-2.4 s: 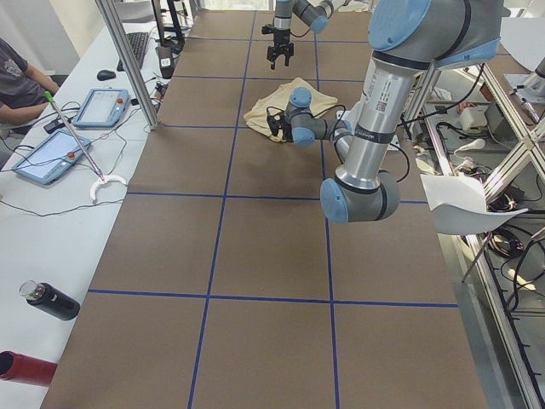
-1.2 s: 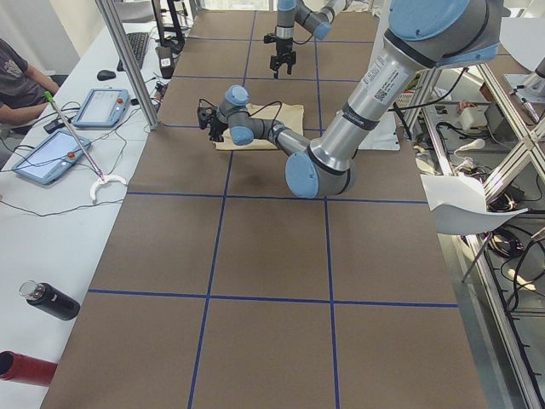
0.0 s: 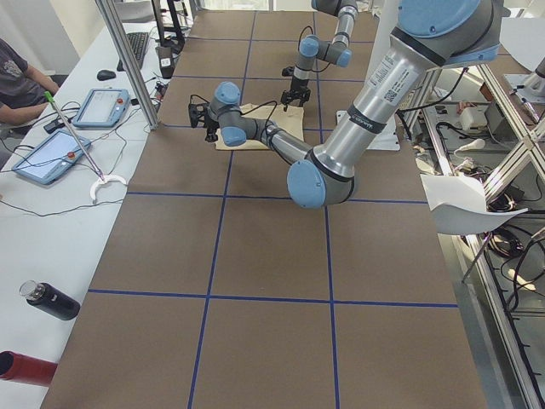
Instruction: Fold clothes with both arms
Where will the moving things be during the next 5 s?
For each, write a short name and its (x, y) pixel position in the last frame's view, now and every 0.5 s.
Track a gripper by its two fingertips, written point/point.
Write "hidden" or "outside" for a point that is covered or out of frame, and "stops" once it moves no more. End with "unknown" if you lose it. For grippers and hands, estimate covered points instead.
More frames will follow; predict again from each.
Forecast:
robot's left gripper: (207, 140)/(205, 128) (207, 140)/(205, 128) (207, 139)/(205, 128) (208, 139)/(206, 127) (228, 135)/(225, 123) (276, 138)/(271, 127) (295, 144)/(289, 134) (302, 145)/(297, 136) (307, 146)/(303, 139) (305, 140)/(305, 140) (312, 126)/(312, 126)
robot's right gripper: (285, 111)/(299, 109) (285, 111)/(298, 109) (287, 111)/(295, 109) (291, 108)/(292, 108) (292, 107)/(293, 107) (294, 104)/(294, 104) (294, 104)/(294, 104) (294, 104)/(294, 104) (294, 104)/(294, 104) (294, 104)/(294, 104) (300, 97)/(300, 97)

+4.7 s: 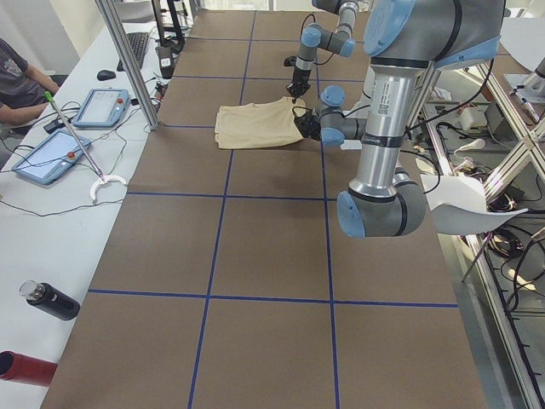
pale yellow shirt: (261, 124) (273, 122) (273, 120) (267, 121) (260, 122) stops
robot's left gripper: (307, 135)/(307, 134) (316, 118)/(316, 118) (294, 110)/(294, 110) (254, 120)/(254, 119) (242, 132)/(242, 132) (228, 143)/(224, 132) (226, 143)/(223, 128) (217, 158)/(221, 142) (194, 203)/(209, 184) (196, 256)/(214, 233) (204, 277)/(220, 251)
robot's right gripper: (294, 102)/(295, 102) (307, 90)/(308, 90) (293, 84)/(293, 84) (264, 92)/(265, 92) (251, 99)/(252, 99) (226, 95)/(235, 92) (217, 81)/(231, 76) (220, 55)/(230, 49) (230, 29)/(236, 23) (250, 15)/(251, 8) (261, 10)/(262, 3)

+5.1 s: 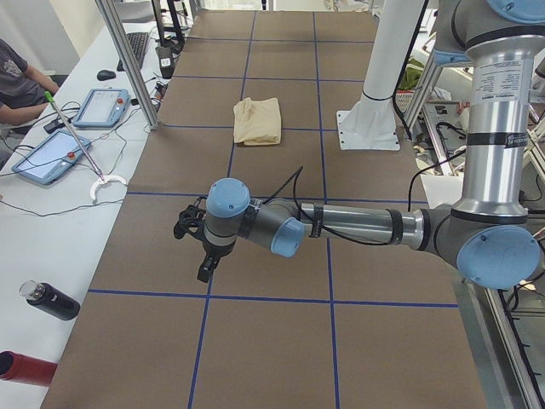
robot's left gripper: (206, 277)/(221, 250) (214, 274)/(227, 247) (216, 272)/(229, 245) (220, 274)/(233, 246) (220, 269)/(232, 242) stops

